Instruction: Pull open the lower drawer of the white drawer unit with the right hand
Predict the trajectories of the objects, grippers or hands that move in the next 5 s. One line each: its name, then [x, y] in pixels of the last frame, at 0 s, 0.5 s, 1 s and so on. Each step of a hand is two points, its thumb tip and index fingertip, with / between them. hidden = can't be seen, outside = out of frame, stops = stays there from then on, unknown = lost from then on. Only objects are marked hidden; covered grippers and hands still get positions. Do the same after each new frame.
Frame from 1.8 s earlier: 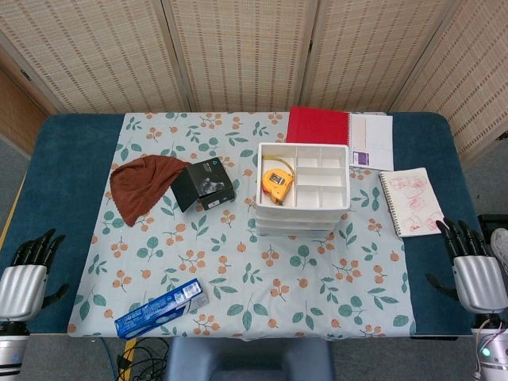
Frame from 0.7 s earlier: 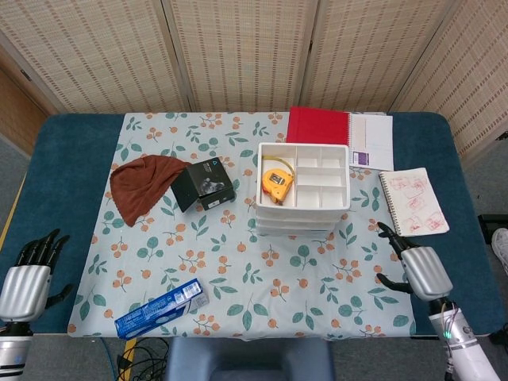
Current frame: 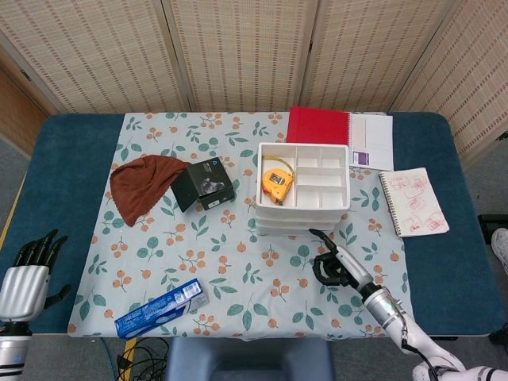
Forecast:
clear plastic drawer: [298, 203] [298, 203] [298, 203] [298, 203] [297, 203] [296, 205] [295, 212] [294, 214] [294, 214] [294, 221] [292, 242]
small white cylinder: hidden hidden hidden hidden hidden hidden [289, 227] [289, 227] [289, 227] [288, 234] [287, 255]
left robot hand: [70, 285]/[67, 237] [68, 283]/[65, 235] [67, 283]/[64, 234] [69, 284]/[66, 235] [70, 284]/[67, 235] [71, 284]/[67, 235] [74, 284]/[70, 236] [77, 284]/[75, 234] stops
right robot hand: [315, 265]/[310, 230] [293, 257]/[287, 228] [289, 253]/[281, 227] [291, 251]/[284, 226] [290, 250]/[283, 225] [289, 252]/[281, 229] [288, 263]/[278, 244] [296, 271]/[286, 243] [314, 261]/[305, 231] [318, 261]/[304, 247] [320, 283]/[303, 269]

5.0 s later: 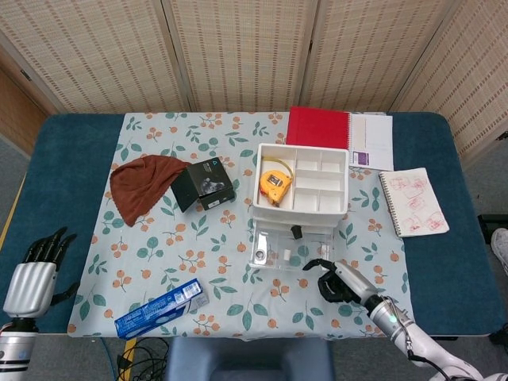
small white cylinder: [287, 255] [288, 256] [290, 257] [290, 257] [290, 257] [290, 257] hidden hidden hidden hidden [340, 236]
right robot hand: [320, 283]/[303, 269] [322, 271]/[305, 250] [322, 254]/[303, 229] [307, 246]/[287, 231] [300, 257]/[282, 241] [295, 258]/[278, 245] [294, 260]/[277, 249] [293, 260]/[279, 252] [291, 260]/[280, 253] [284, 251]/[275, 243] [344, 241]/[337, 229]

